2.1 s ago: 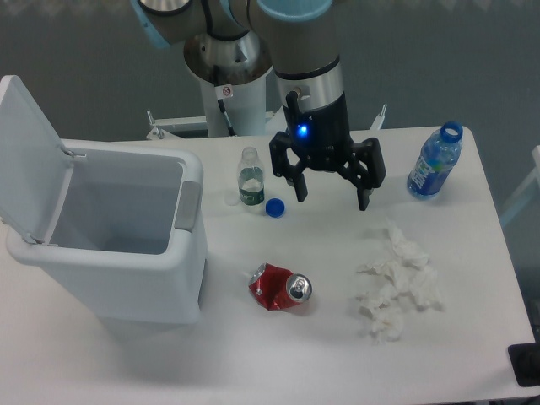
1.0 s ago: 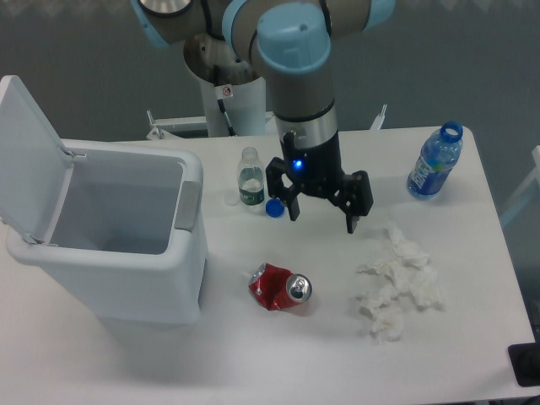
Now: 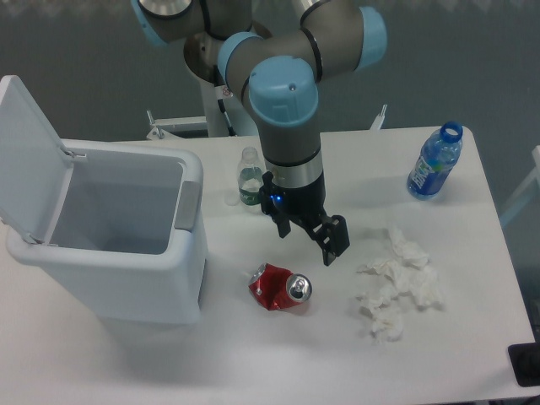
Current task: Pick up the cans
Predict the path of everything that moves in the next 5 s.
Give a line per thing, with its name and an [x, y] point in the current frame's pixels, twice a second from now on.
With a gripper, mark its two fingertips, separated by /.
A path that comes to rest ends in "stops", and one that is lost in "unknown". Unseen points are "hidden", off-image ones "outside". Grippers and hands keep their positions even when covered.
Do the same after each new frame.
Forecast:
gripper: [328, 260]/[286, 235] [326, 268]/[293, 236] [302, 289]/[274, 254] [297, 294]/[274, 257] [292, 303]/[280, 261] [299, 296]/[293, 254] [301, 298]/[294, 256] [305, 299]/[297, 256] [305, 297]/[295, 256] [308, 300]/[298, 258] [305, 308]/[297, 265]

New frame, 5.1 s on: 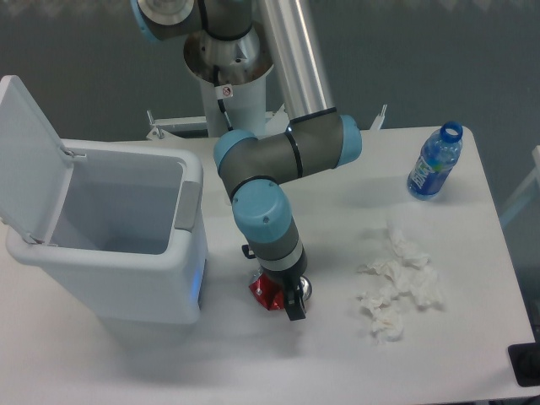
gripper: [302, 311]/[295, 268] [297, 313]/[294, 269] [304, 309]/[302, 267] [305, 311]/[303, 269] [304, 310]/[302, 268] [303, 309]/[301, 267] [304, 312]/[301, 270] [304, 309]/[302, 276] [305, 309]/[303, 277] [308, 306]/[305, 278] [311, 307]/[308, 281]

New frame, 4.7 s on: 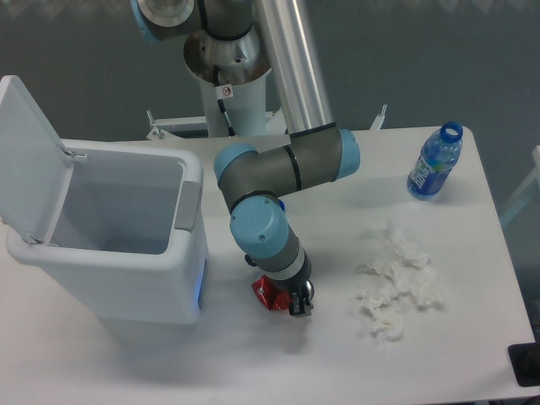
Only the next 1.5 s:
crushed red can: [283, 289] [290, 294] [324, 296] [342, 298]
gripper: [308, 305]/[305, 278] [316, 310]/[312, 284] [359, 305]/[349, 278] [385, 301]/[368, 276]

